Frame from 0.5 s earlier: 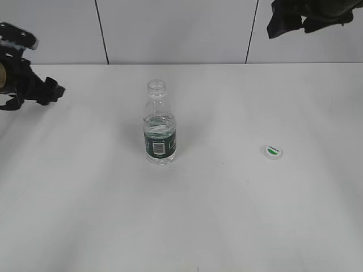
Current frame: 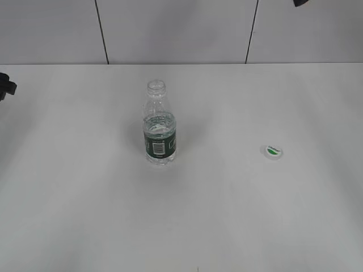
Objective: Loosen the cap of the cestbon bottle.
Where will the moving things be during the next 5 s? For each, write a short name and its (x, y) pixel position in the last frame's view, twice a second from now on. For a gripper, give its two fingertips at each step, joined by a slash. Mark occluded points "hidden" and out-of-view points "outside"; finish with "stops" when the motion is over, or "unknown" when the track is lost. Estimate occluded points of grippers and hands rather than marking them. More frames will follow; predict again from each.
robot's right gripper: (295, 10)/outside (339, 25)/outside outside outside outside outside outside outside stops

